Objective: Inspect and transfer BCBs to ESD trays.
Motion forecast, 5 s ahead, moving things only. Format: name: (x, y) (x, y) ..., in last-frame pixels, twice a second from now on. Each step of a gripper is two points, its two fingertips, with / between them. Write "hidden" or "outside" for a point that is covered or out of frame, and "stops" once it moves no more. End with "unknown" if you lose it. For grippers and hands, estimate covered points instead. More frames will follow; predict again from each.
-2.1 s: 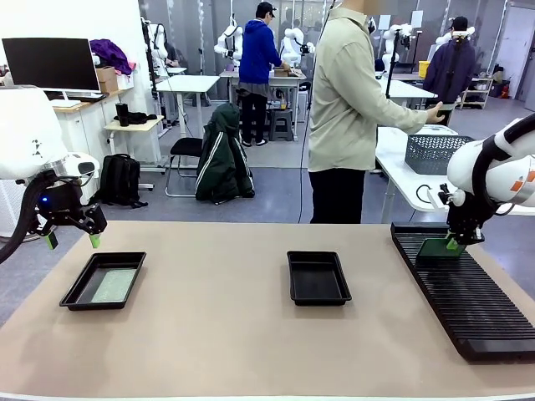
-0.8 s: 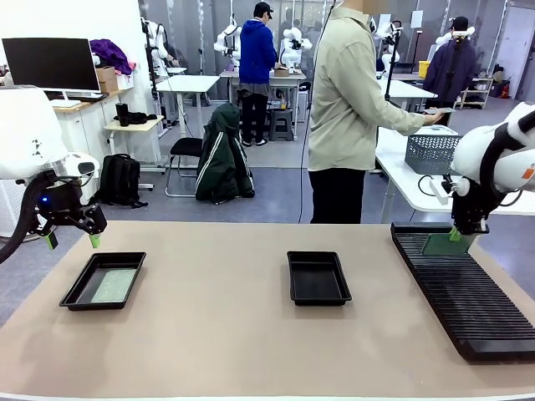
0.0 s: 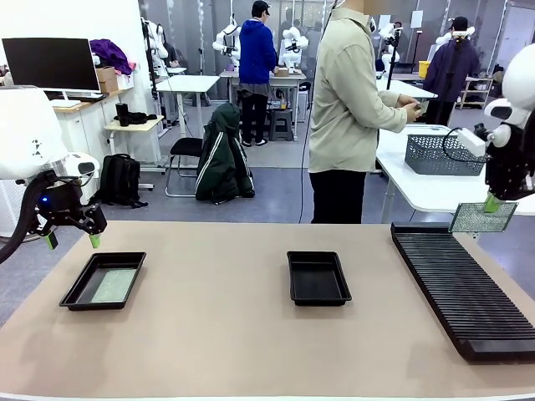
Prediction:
green circuit board: (482, 217) (502, 178) (519, 137) (525, 117) (516, 117) (493, 127) (469, 136) (435, 153) (388, 180) (359, 204) (338, 224)
robot's right gripper: (487, 209)/(487, 210) (510, 175)/(511, 176) outside outside outside outside (499, 122)/(499, 122) (439, 143)/(439, 143) (393, 172)/(393, 172) (366, 197)/(365, 196) (344, 218)/(343, 217)

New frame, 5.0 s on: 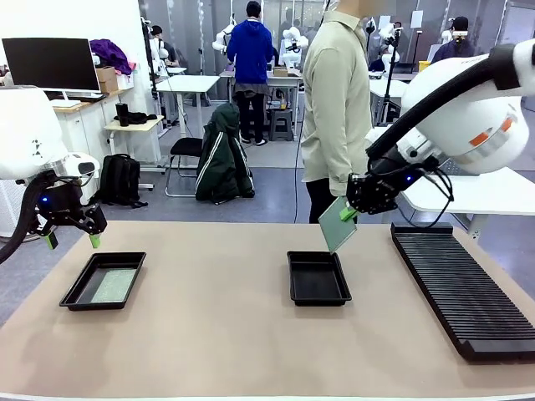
green circuit board: (338, 224) (324, 241) (317, 250) (314, 258) (313, 264) (310, 267) (309, 270) (309, 271) stops
robot's right gripper: (344, 218)/(343, 217) (330, 235)/(330, 234) (321, 245)/(321, 245) (318, 252)/(318, 252) (318, 258)/(317, 257) (314, 261)/(314, 261) (314, 264)/(313, 264) (314, 264)/(314, 264) (315, 265)/(313, 263) (322, 270)/(310, 261) (330, 269)/(304, 253)

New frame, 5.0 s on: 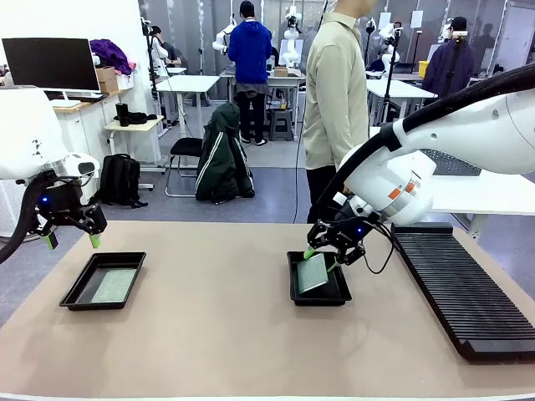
robot's left gripper: (94, 247)/(56, 247) (94, 247)/(56, 247) (94, 247)/(56, 247) (94, 247)/(56, 247) (94, 247)/(56, 247) (94, 247)/(56, 247) (107, 234)/(69, 233) (132, 192)/(90, 189) (175, 192)/(132, 189) (233, 201)/(191, 200) (275, 214)/(236, 210)
robot's right gripper: (330, 269)/(304, 253) (339, 262)/(308, 249) (346, 256)/(312, 246) (347, 254)/(313, 245) (347, 254)/(313, 245) (347, 254)/(313, 245) (354, 252)/(321, 241) (391, 249)/(360, 231) (418, 252)/(391, 232) (436, 255)/(415, 233) (445, 258)/(427, 235)

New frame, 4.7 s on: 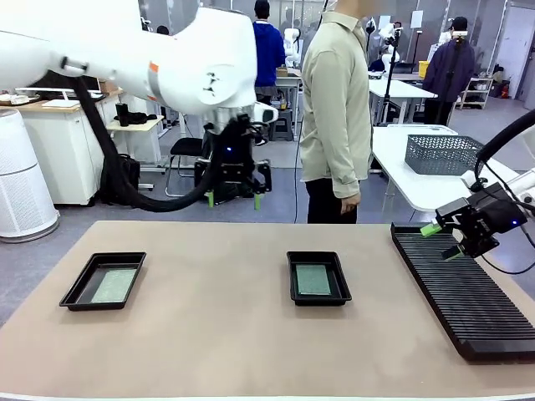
robot's left gripper: (255, 206)/(214, 204) (284, 217)/(245, 214) (298, 231)/(260, 228) (305, 246)/(268, 243) (312, 254)/(277, 253) (313, 263)/(279, 262) (308, 266)/(274, 266) (308, 270)/(275, 270) (303, 273)/(276, 273) (294, 274)/(283, 274) (290, 274)/(289, 274)

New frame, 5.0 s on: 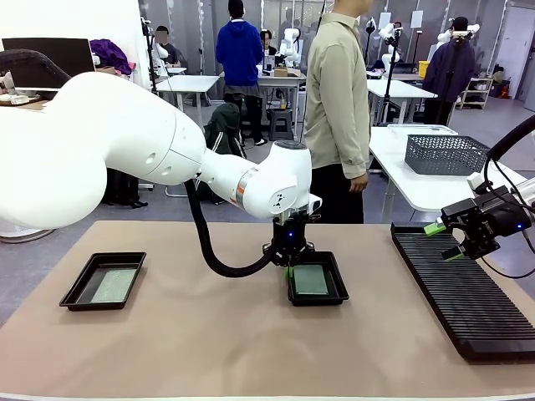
green circuit board: (310, 280) (310, 280) (310, 280) (306, 280) (286, 279) (262, 281) (235, 280) (211, 281) (190, 277) (180, 278) (178, 280)
black plastic tray: (315, 278) (315, 278) (315, 278) (311, 278) (289, 277) (258, 278) (231, 276) (205, 277) (184, 273) (174, 273) (171, 277)
robot's left gripper: (290, 274)/(289, 274) (290, 274)/(289, 274) (290, 274)/(289, 274) (290, 273)/(288, 273) (267, 268)/(266, 268) (238, 266)/(237, 266) (211, 264)/(210, 264) (186, 266)/(184, 267) (165, 263)/(164, 263) (152, 262)/(151, 262) (151, 270)/(150, 270)

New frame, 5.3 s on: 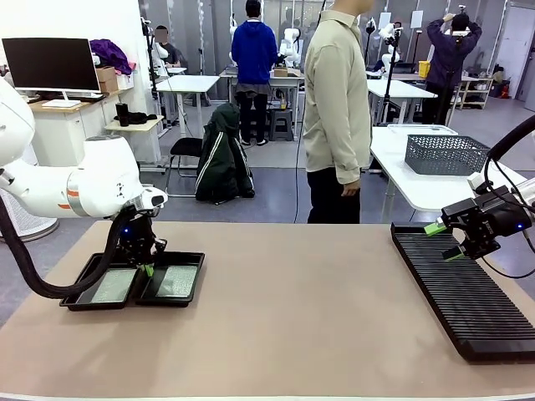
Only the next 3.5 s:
robot's left gripper: (149, 274)/(148, 274) (156, 274)/(140, 275) (165, 268)/(140, 269) (168, 250)/(141, 250) (165, 236)/(136, 236) (160, 225)/(129, 225) stops

